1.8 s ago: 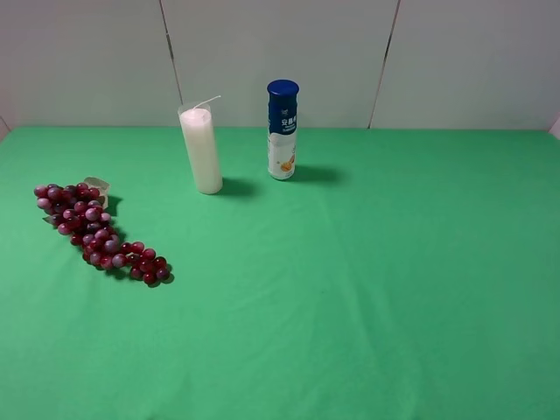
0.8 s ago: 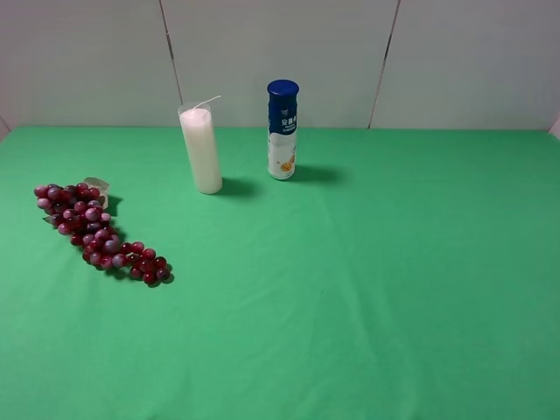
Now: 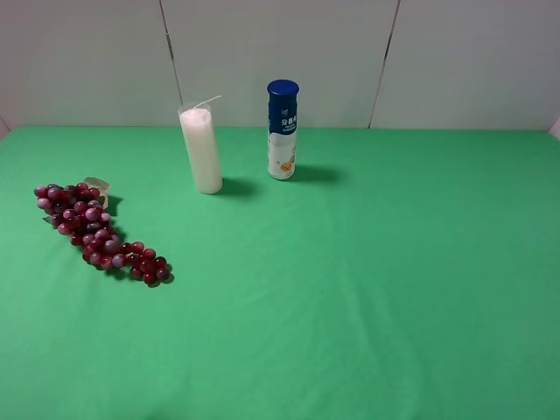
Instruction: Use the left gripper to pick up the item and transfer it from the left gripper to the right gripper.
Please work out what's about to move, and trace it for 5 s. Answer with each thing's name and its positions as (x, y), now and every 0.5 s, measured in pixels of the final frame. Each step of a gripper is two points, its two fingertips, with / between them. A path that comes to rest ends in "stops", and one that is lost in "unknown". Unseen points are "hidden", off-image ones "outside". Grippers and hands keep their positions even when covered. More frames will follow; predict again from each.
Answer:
bunch of red grapes: (96, 232) (96, 232) (96, 232) (96, 232) (96, 232) (96, 232) (96, 233) (94, 228) (92, 221) (92, 216) (106, 230)
left gripper: outside (2, 267)/(11, 227) (40, 272)/(76, 234) (78, 277)/(140, 242) (102, 279)/(171, 248) (114, 277)/(165, 253) (129, 266)/(148, 258) (127, 249)/(140, 243) (121, 230)/(134, 224) (114, 212)/(127, 206) (92, 189)/(102, 181)

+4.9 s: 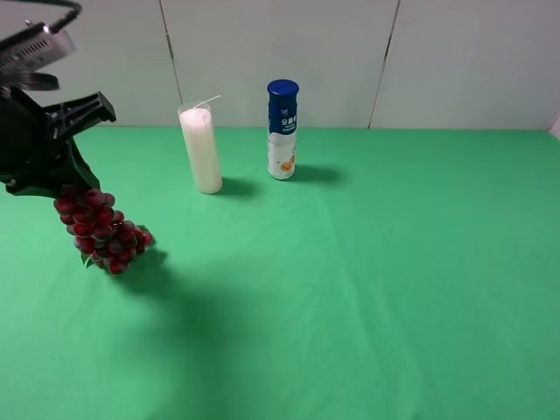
bunch of red grapes: (104, 231) (116, 225) (114, 173) (186, 176) (249, 170) (308, 161) (327, 168) (317, 159) (317, 156) (319, 161) (313, 164)
left gripper: (91, 194)/(101, 186) (99, 162)/(108, 154) (107, 112)/(116, 103) (178, 117)/(188, 107) (259, 110)/(270, 101) (339, 99)/(352, 93) (351, 97)/(363, 91) (351, 98)/(363, 91) (350, 99)/(362, 93) (349, 101)/(361, 95) (343, 102)/(356, 96)
right gripper: outside outside outside outside outside (442, 177)/(442, 164) (376, 196)/(375, 185) (333, 202)/(336, 189) (321, 186)/(331, 169) (310, 171)/(322, 153) (294, 169)/(307, 150)

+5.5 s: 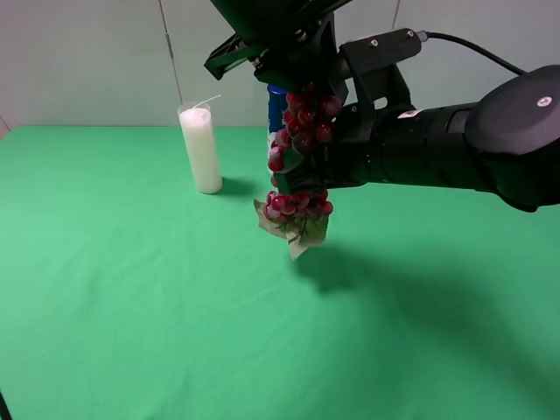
bunch of red grapes: (299, 164) (299, 156) (299, 153) (290, 147) (290, 156) (292, 160) stops
left gripper: (333, 102)/(347, 96) (334, 101)/(347, 94) (324, 101)/(349, 94) (257, 105)/(351, 94) (242, 102)/(331, 78) (190, 76)/(275, 54) (111, 39)/(197, 31) (35, 34)/(111, 37) (0, 74)/(10, 70) outside outside
right gripper: (276, 181)/(285, 161) (277, 178)/(283, 164) (277, 176)/(284, 163) (279, 170)/(285, 158) (276, 173)/(283, 161) (275, 172)/(282, 160) (275, 169)/(282, 157) stops

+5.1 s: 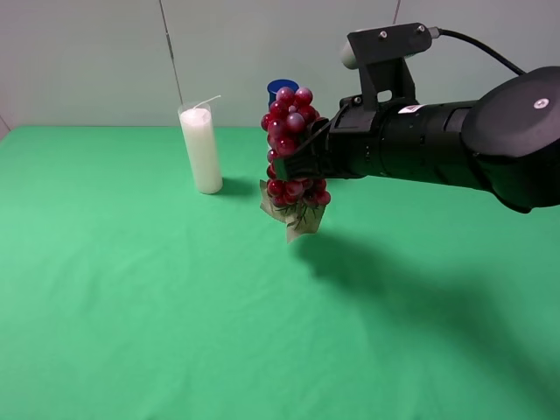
bunch of red grapes: (295, 160) (293, 162) (288, 171) (332, 143) (400, 151) (434, 191) (430, 219) (423, 236) (417, 243) (408, 246) (394, 253)
right gripper: (275, 167)/(282, 155) (273, 167)/(280, 155) (271, 175)/(278, 163) (327, 137)/(332, 126) (402, 138)/(405, 128) (438, 172)/(439, 162) (433, 199)/(434, 190) (422, 219)/(425, 210) (412, 235)/(416, 218) (413, 237)/(416, 212) (455, 191)/(454, 174)

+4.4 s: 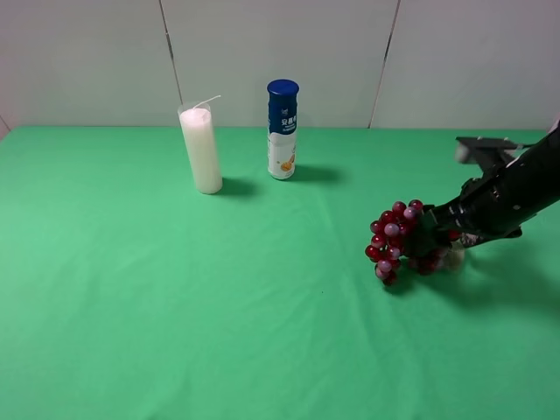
bunch of red grapes: (411, 244) (397, 251) (388, 255) stops
right gripper: (405, 246)/(408, 220) (447, 200)/(447, 182) (493, 178)/(492, 164) (528, 186)/(528, 171) outside outside outside outside outside outside outside

